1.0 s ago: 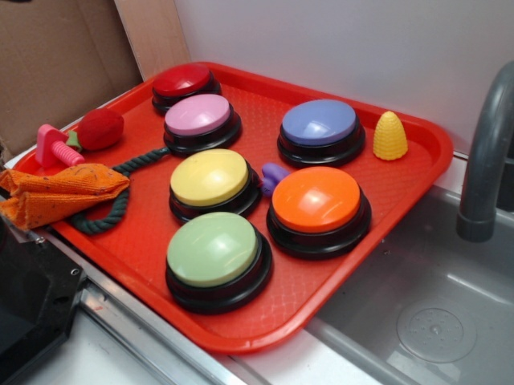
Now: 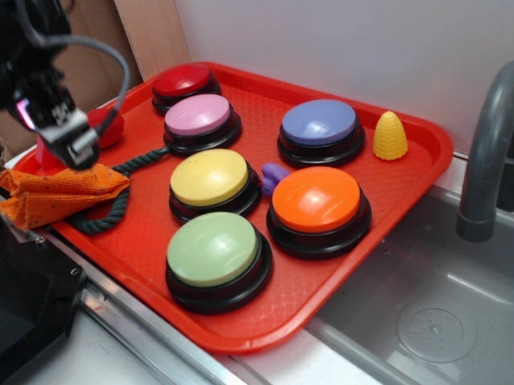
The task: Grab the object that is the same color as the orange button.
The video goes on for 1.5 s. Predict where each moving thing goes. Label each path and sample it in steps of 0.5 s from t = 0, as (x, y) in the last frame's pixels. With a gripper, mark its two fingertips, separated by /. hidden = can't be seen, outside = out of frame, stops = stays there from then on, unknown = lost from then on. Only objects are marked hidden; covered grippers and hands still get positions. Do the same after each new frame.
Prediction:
robot's right gripper: (48, 119)/(85, 145) (55, 173)/(88, 207) (41, 171)/(72, 207) (57, 189)/(79, 216)

